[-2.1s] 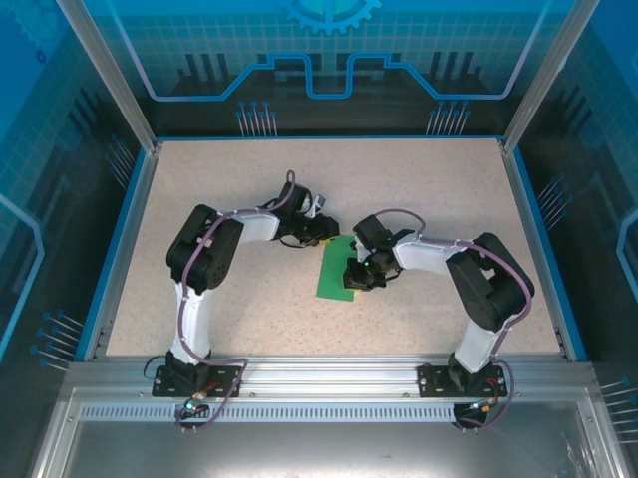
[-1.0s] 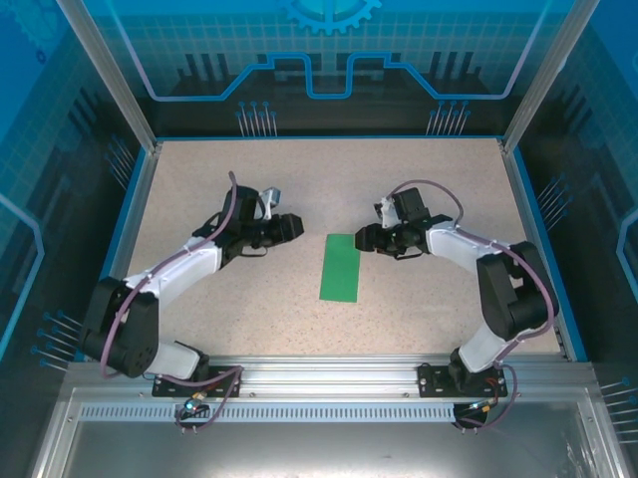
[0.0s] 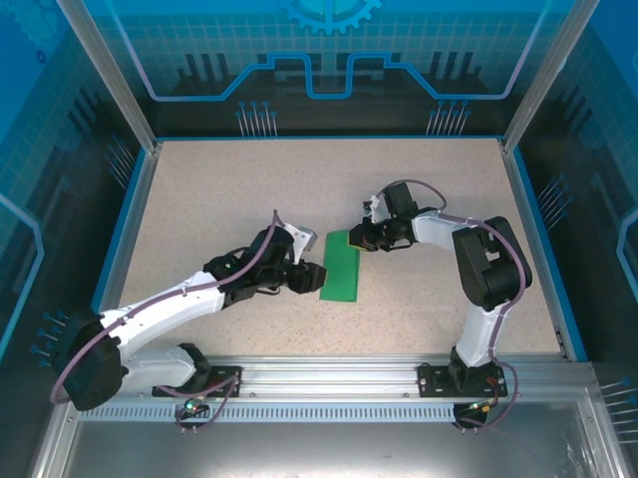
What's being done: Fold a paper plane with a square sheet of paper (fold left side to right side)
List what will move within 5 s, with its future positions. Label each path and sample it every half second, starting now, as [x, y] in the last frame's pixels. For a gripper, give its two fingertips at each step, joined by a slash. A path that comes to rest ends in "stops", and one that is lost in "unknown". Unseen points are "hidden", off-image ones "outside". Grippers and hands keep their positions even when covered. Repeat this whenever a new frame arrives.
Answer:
robot's left gripper: [308, 268]/[324, 274] [348, 294]/[362, 308] [348, 295]/[362, 309] [347, 292]/[360, 306] [344, 288]/[358, 303] [343, 287]/[355, 301] [347, 293]/[349, 295] [348, 287]/[348, 288] [341, 284]/[341, 284] [333, 276]/[333, 277] [327, 278]/[327, 278]
robot's right gripper: [348, 243]/[349, 244] [350, 245]/[351, 246] [349, 239]/[351, 240] [350, 239]/[351, 241] [349, 238]/[351, 239] [349, 237]/[351, 238] [349, 239]/[352, 241] [347, 230]/[355, 234] [372, 244]/[380, 248] [354, 290]/[354, 290] [355, 297]/[355, 297]

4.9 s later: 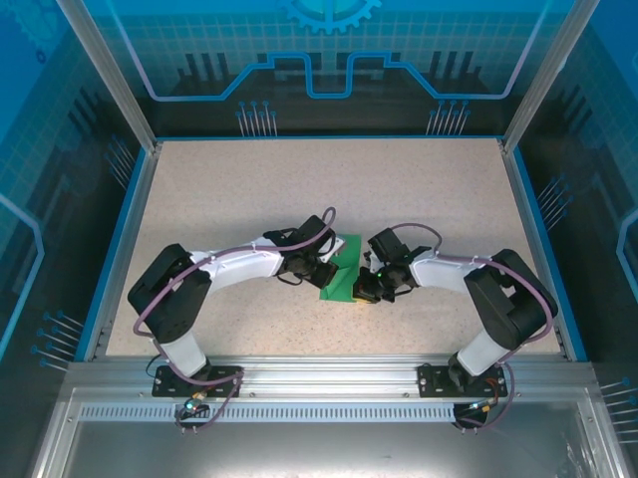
robot's left gripper: [328, 277]/[328, 277] [326, 277]/[326, 277] [327, 275]/[327, 275] [327, 274]/[327, 274] [327, 272]/[327, 272] [327, 272]/[327, 272] [327, 273]/[327, 273] [327, 273]/[327, 273] [327, 273]/[327, 273] [327, 273]/[328, 274] [323, 265]/[330, 269]
robot's right gripper: [355, 297]/[355, 297] [355, 298]/[355, 298] [355, 298]/[355, 298] [355, 298]/[355, 298] [355, 298]/[355, 298] [355, 297]/[355, 297] [344, 275]/[344, 275] [338, 268]/[338, 268] [339, 273]/[339, 273] stops

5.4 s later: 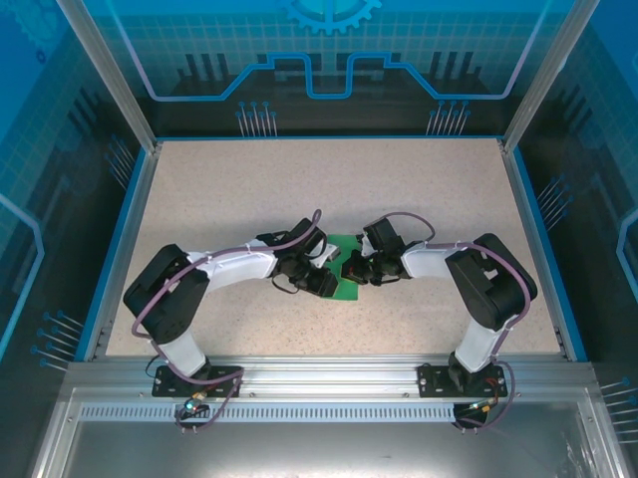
robot's right gripper: [342, 276]/[342, 276] [342, 276]/[342, 276] [343, 276]/[343, 276] [342, 276]/[342, 276] [344, 278]/[344, 278] [331, 279]/[331, 279] [336, 288]/[336, 288] [340, 284]/[340, 284] [356, 275]/[356, 275] [357, 264]/[357, 264] [347, 279]/[347, 279]

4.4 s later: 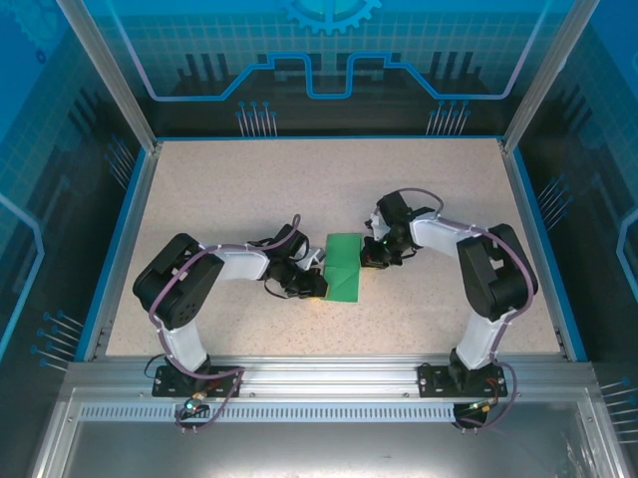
green paper sheet: [342, 267] [342, 267] [341, 267] [341, 267] [341, 267] [341, 267] [341, 267] [342, 266] [342, 267] [342, 265] [349, 233]
robot's left gripper: [323, 297]/[326, 296] [323, 296]/[326, 296] [325, 289]/[328, 289] [333, 285]/[336, 284] [331, 289]/[334, 288] [329, 291]/[332, 291] [322, 298]/[325, 298] [310, 277]/[316, 277] [307, 265]/[317, 263] [304, 261]/[315, 259] [286, 236]/[307, 233]
robot's right gripper: [363, 266]/[363, 266] [346, 277]/[346, 277] [347, 279]/[347, 279] [347, 279]/[347, 279] [348, 279]/[348, 279] [348, 279]/[348, 279] [348, 279]/[348, 279] [351, 260]/[362, 262] [350, 267]/[363, 272] [341, 266]/[349, 269] [352, 238]/[352, 238]

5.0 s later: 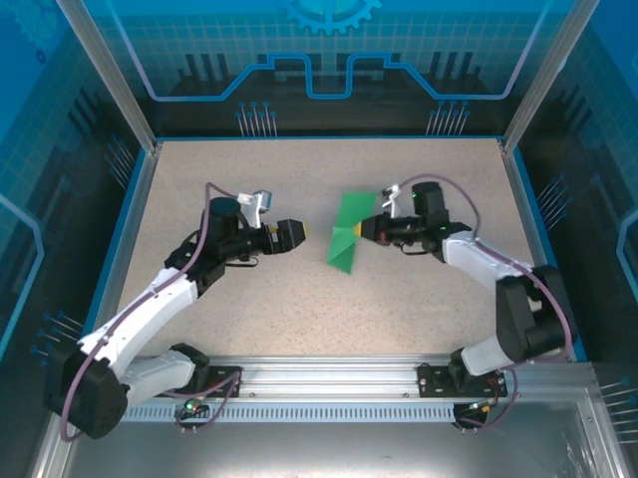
green paper sheet: [350, 230] [344, 169] [327, 178] [321, 194] [305, 228] [295, 258] [308, 266] [317, 269] stops
robot's left gripper: [285, 233]/[306, 229] [297, 189]/[307, 196] [314, 196]/[316, 199] [307, 202]/[308, 202] [294, 245]/[294, 245] [290, 265]/[290, 265] [312, 271]/[318, 272] [326, 272]/[346, 274] [286, 255]/[308, 247] [290, 271]/[309, 262] [295, 276]/[312, 268]
robot's right gripper: [355, 232]/[355, 232] [353, 179]/[353, 178] [333, 191]/[332, 191] [360, 184]/[372, 181] [411, 236]/[448, 239] [418, 247]/[456, 250] [418, 248]/[457, 251] [405, 252]/[441, 254] [356, 256]/[372, 258] [324, 241]/[337, 245] [324, 244]/[337, 247]

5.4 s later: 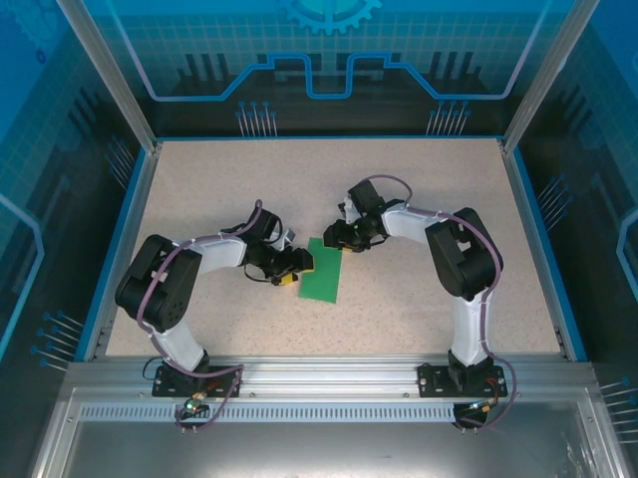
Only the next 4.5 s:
green paper sheet: [321, 270] [322, 270] [326, 270] [329, 271] [330, 271] stops
robot's left gripper: [298, 279]/[313, 271] [304, 281]/[313, 277] [309, 281]/[311, 280] [315, 282]/[315, 282] [317, 282]/[317, 282] [317, 284]/[317, 284] [317, 284]/[317, 284] [300, 278]/[309, 272] [329, 254]/[332, 252] [334, 263]/[336, 262]
robot's right gripper: [326, 245]/[338, 248] [326, 246]/[338, 248] [326, 240]/[344, 241] [335, 276]/[355, 261] [329, 317]/[344, 288] [321, 303]/[331, 282] [321, 292]/[322, 290] [326, 294]/[326, 294] [326, 297]/[326, 297] [329, 299]/[329, 299]

